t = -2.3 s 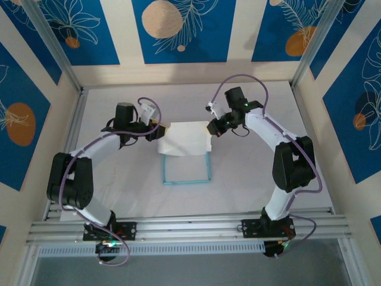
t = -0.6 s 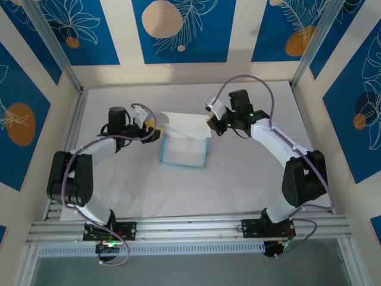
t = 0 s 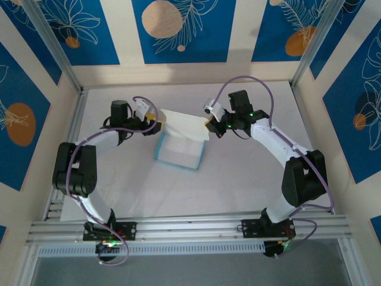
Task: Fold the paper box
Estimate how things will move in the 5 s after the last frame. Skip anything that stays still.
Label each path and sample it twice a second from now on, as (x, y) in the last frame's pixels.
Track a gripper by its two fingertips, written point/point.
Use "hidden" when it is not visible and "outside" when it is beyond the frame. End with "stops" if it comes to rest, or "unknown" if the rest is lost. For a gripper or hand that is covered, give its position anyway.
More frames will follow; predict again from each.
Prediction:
blue and white paper box: (182, 139) (182, 139) (181, 139) (180, 138) (179, 137) (184, 139) (185, 140) (185, 140) (184, 141) (184, 144) (185, 147)
robot's left gripper: (155, 116)/(163, 123) (154, 115)/(161, 121) (159, 121)/(159, 121) (160, 117)/(160, 117) (160, 121)/(160, 121) (164, 129)/(164, 129) (162, 127)/(162, 127) (161, 127)/(162, 127) (161, 127)/(161, 127) (161, 130)/(161, 130) (162, 133)/(162, 133)
robot's right gripper: (205, 125)/(206, 125) (205, 127)/(205, 126) (204, 127)/(204, 127) (198, 130)/(198, 129) (201, 124)/(201, 124) (205, 120)/(206, 119) (206, 125)/(212, 121) (208, 127)/(215, 122) (207, 124)/(211, 122) (203, 131)/(206, 130) (207, 117)/(215, 114)

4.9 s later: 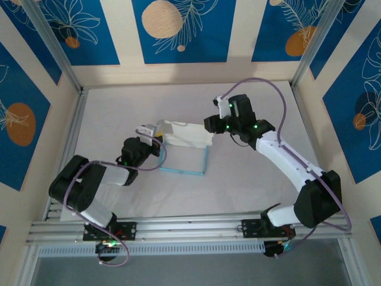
blue and white paper box: (185, 147) (186, 146) (187, 146) (187, 148) (188, 148) (187, 147) (186, 147) (183, 147) (179, 144) (178, 142) (183, 142)
robot's right gripper: (205, 122)/(214, 119) (230, 112)/(236, 117) (210, 123)/(216, 131) (204, 130)/(209, 137) (215, 130)/(220, 137) (212, 132)/(217, 140) (209, 134)/(213, 140) (205, 135)/(210, 142) (199, 136)/(204, 142) (198, 129)/(202, 136) (197, 126)/(200, 131)

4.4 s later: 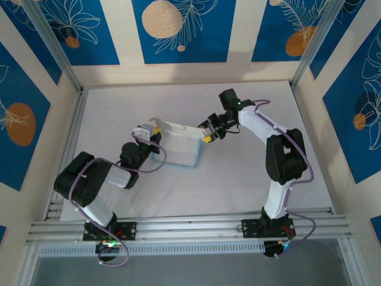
blue and white paper box: (177, 142) (182, 142) (186, 144) (188, 148) (190, 149) (190, 149) (190, 149) (190, 149) (190, 149) (189, 147) (189, 143)
robot's left gripper: (160, 129)/(160, 129) (163, 131)/(163, 131) (164, 134)/(166, 135) (157, 130)/(166, 134) (149, 125)/(158, 127) (152, 138)/(162, 131) (163, 142)/(169, 133) (162, 149)/(169, 139) (167, 144)/(172, 135) (169, 140)/(172, 133) (171, 135)/(173, 130)
robot's right gripper: (198, 133)/(202, 139) (197, 125)/(200, 131) (199, 130)/(201, 134) (200, 131)/(202, 134) (202, 132)/(205, 135) (203, 133)/(205, 136) (203, 133)/(206, 136) (203, 133)/(206, 136) (203, 133)/(206, 136) (203, 133)/(205, 136) (202, 128)/(205, 132)

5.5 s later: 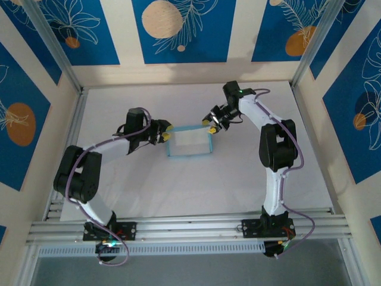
blue and white paper box: (189, 141) (189, 145) (191, 148) (190, 148) (190, 148) (189, 149) stops
robot's left gripper: (172, 133)/(174, 127) (172, 139)/(175, 132) (164, 145)/(170, 138) (159, 147)/(166, 142) (162, 154)/(170, 151) (161, 157)/(168, 154) (160, 157)/(167, 155) (160, 157)/(166, 155) (154, 140)/(168, 139) (151, 139)/(168, 139) (155, 150)/(166, 148)
robot's right gripper: (203, 126)/(207, 131) (204, 138)/(209, 142) (206, 138)/(212, 141) (207, 140)/(212, 142) (207, 142)/(212, 144) (207, 140)/(216, 142) (208, 154)/(215, 156) (208, 158)/(214, 159) (210, 143)/(215, 144) (210, 148)/(213, 148) (211, 157)/(213, 157)

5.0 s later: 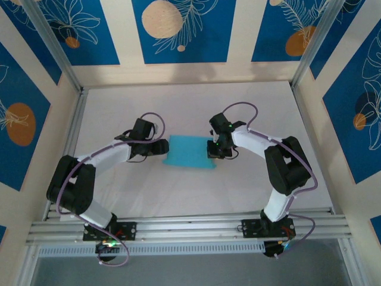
robot's left gripper: (155, 149)/(166, 148) (157, 157)/(167, 156) (154, 150)/(165, 149) (159, 155)/(170, 154) (160, 157)/(170, 156) (161, 156)/(170, 155) (163, 155)/(168, 154) stops
robot's right gripper: (211, 157)/(213, 157) (212, 157)/(213, 157) (212, 157)/(213, 157) (212, 157)/(213, 157) (213, 156)/(215, 156) (210, 146)/(219, 151) (209, 146)/(217, 153) (207, 145)/(214, 153) (203, 151)/(212, 157) (205, 147)/(215, 154) (201, 150)/(211, 156)

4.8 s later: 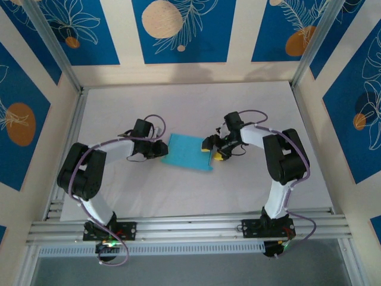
blue and white paper box: (189, 152) (187, 149) (183, 145) (181, 143) (175, 138) (178, 128) (178, 127) (178, 127) (179, 127) (181, 129) (182, 130)
robot's left gripper: (164, 153)/(167, 153) (163, 152)/(166, 151) (162, 151)/(164, 151) (160, 150)/(162, 149) (158, 150)/(161, 149) (158, 153)/(161, 153) (154, 152)/(156, 151) (162, 146)/(164, 146) (169, 143)/(171, 143) (175, 130)/(176, 130) (178, 123)/(179, 123)
robot's right gripper: (202, 150)/(213, 157) (200, 143)/(209, 151) (198, 138)/(205, 145) (195, 137)/(202, 143) (187, 128)/(193, 133) (182, 131)/(188, 137) (187, 119)/(196, 121) (178, 110)/(188, 109) (175, 115)/(188, 118) (172, 112)/(184, 117) (174, 121)/(186, 131)

